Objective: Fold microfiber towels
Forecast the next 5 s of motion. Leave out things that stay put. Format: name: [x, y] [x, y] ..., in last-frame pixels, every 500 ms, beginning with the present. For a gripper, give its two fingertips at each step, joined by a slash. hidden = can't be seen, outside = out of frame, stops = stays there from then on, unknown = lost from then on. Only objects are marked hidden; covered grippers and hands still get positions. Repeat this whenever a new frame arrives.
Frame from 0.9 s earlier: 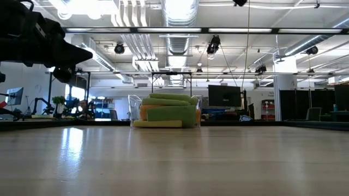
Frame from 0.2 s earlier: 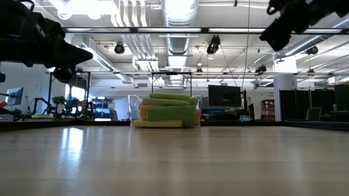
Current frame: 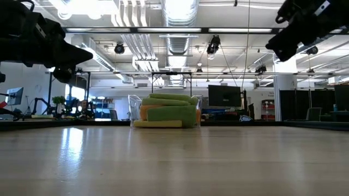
robot's right gripper: [268, 42]/[265, 45] [281, 50]/[279, 53] [281, 49]/[279, 53] [281, 33]/[277, 36] [280, 36]/[277, 40] stops

